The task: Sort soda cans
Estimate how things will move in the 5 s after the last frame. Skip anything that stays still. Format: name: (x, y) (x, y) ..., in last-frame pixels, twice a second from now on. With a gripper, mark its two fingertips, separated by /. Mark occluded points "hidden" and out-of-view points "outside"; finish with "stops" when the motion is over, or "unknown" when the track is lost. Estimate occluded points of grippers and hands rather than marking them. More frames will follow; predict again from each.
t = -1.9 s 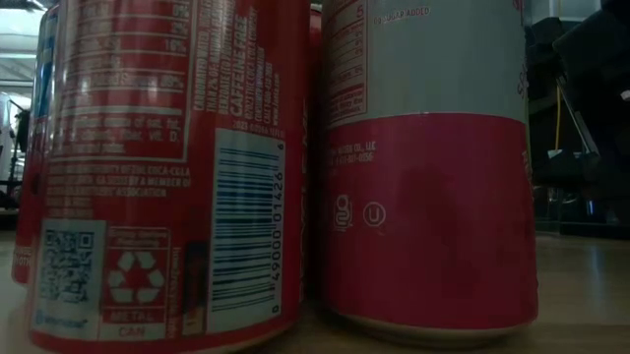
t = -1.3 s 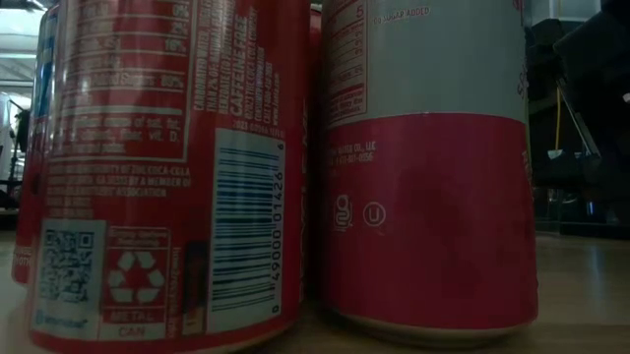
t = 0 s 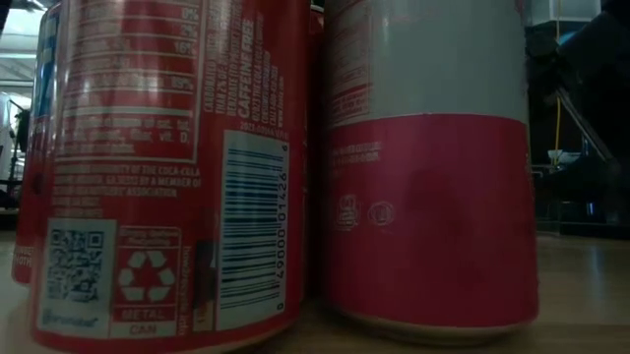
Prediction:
white and pink soda can: (428, 143) (434, 148) (442, 118) (445, 44) (391, 9) hidden hidden hidden hidden hidden hidden
red Fanta can: (175, 157) (137, 155) (87, 152) stops
left gripper: outside (433, 19)/(375, 46) (445, 47)/(399, 64) outside outside outside outside outside outside outside outside

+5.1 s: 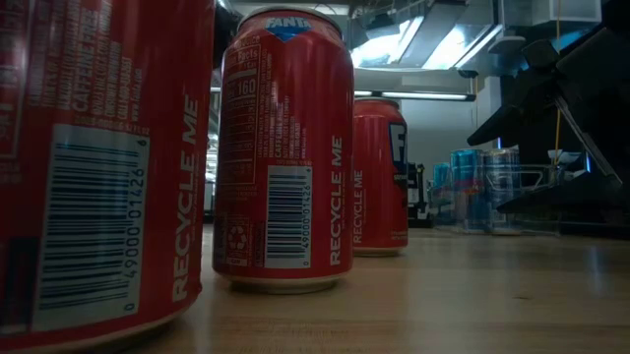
red soda can: hidden hidden hidden hidden hidden hidden (241, 153) (222, 106) hidden hidden hidden
left gripper: outside outside (261, 54)/(290, 74) (258, 84)/(285, 103) (258, 104)/(281, 120) (252, 106)/(273, 120) (241, 93)/(261, 108) (219, 54)/(241, 69) outside outside outside

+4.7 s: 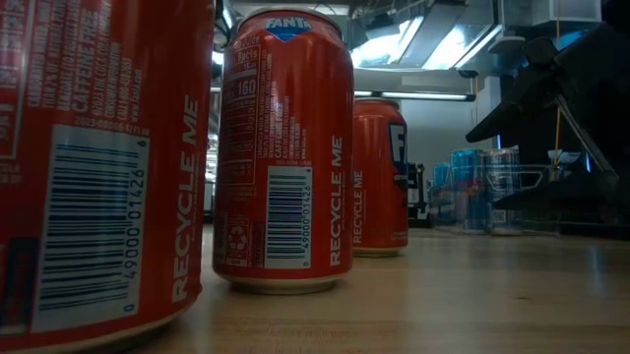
left gripper: outside outside outside outside outside outside outside (220, 54)/(251, 64) (270, 35)/(293, 54) (302, 31)/(311, 58) (334, 47)/(326, 74)

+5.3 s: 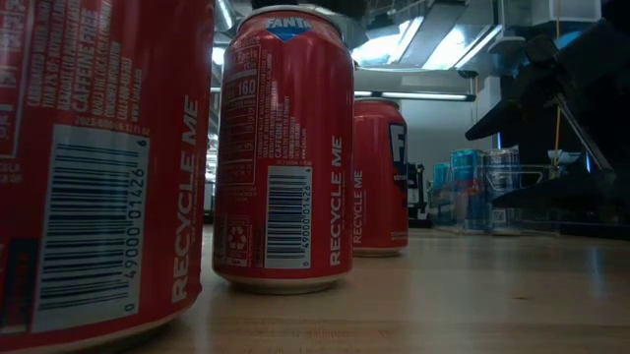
red Fanta can: (368, 178) (369, 177) (366, 176) (360, 177) (362, 177) (353, 148) (348, 131) hidden (215, 84) hidden hidden
left gripper: (354, 67)/(335, 88) (380, 96)/(340, 103) (387, 95)/(340, 108) (379, 57)/(358, 95) (381, 114)/(349, 124) (372, 97)/(340, 107) (333, 66)/(307, 77) (256, 38)/(241, 51) (219, 44)/(205, 54) outside outside

